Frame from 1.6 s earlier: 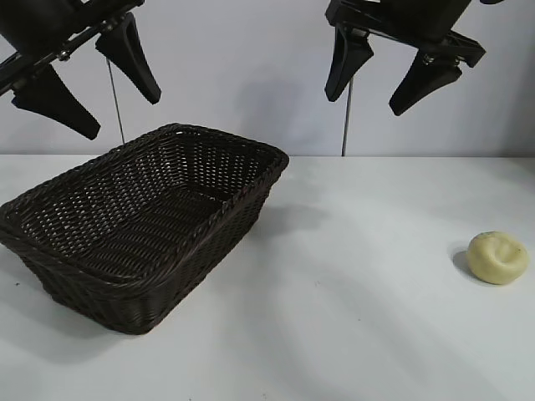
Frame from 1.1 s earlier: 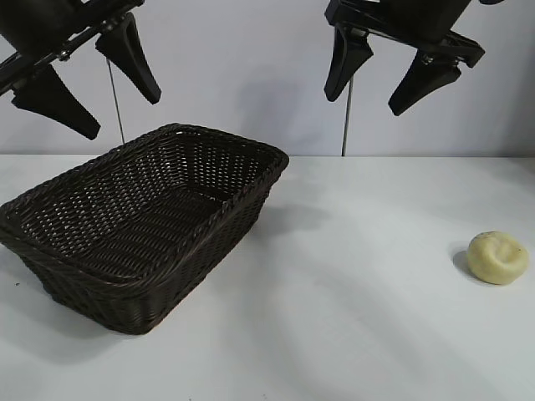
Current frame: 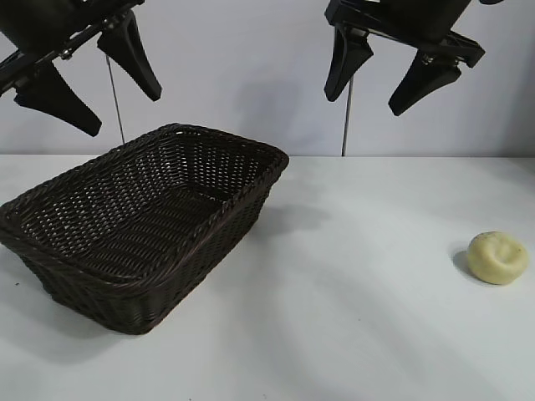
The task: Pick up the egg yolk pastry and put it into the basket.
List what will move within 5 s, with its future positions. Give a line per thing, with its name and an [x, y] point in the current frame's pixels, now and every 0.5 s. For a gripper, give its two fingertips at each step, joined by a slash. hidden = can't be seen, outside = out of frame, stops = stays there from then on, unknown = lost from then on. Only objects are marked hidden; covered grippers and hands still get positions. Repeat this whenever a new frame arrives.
dark wicker basket: [144, 226] [144, 226] [144, 226] [144, 226] [144, 226] [144, 226] [146, 226] [154, 227] [180, 195] [206, 190] [217, 214]
left gripper: [95, 135]/[156, 100] [50, 158]/[123, 117] [12, 195]/[92, 146] [2, 264]/[73, 201] [6, 266]/[70, 202] [13, 270]/[76, 206] [29, 307]/[82, 250] [47, 287]/[64, 256] [64, 242]/[74, 224] [80, 212]/[92, 203] [100, 205]/[114, 200]

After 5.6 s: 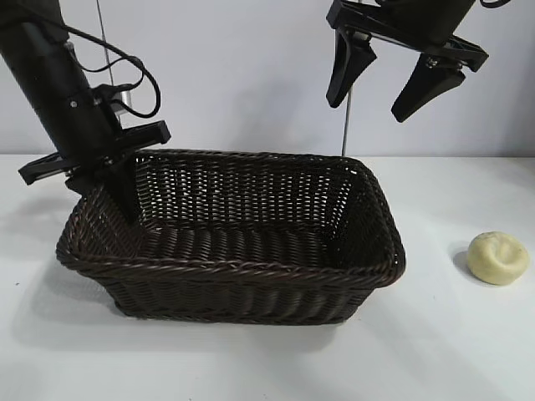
yellow egg yolk pastry: [497, 258] [497, 258] [497, 258] [497, 258] [497, 258] [497, 258] [497, 258] [497, 258] [497, 258] [498, 257] [487, 235]
left gripper: [119, 226]/[134, 223] [99, 215]/[151, 208] [84, 179]/[137, 166] [79, 119]/[133, 99] [111, 117]/[161, 86] stops
right gripper: [333, 107]/[399, 122] [333, 107]/[399, 122] [333, 107]/[399, 122] [333, 108]/[399, 123] [348, 115]/[415, 130] [419, 123]/[488, 138] [433, 132]/[503, 142] [453, 182]/[522, 182] [469, 244]/[532, 236] [479, 257]/[524, 250] [483, 236]/[506, 221]

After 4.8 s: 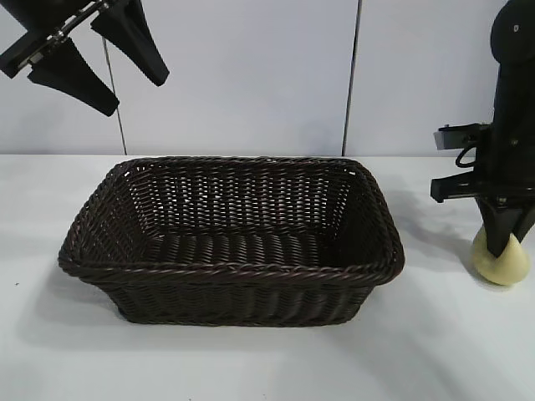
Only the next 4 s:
yellow egg yolk pastry: [499, 256] [461, 190] [415, 129] [292, 150] [272, 203] [278, 256] stops
right gripper: [496, 256]/[517, 242] [457, 192]/[483, 177] [411, 132]/[441, 115] [290, 152]/[318, 137] [268, 206]/[293, 191] [266, 176]/[325, 180] [344, 128]/[408, 139] [373, 119]/[435, 134] [402, 111]/[462, 129]

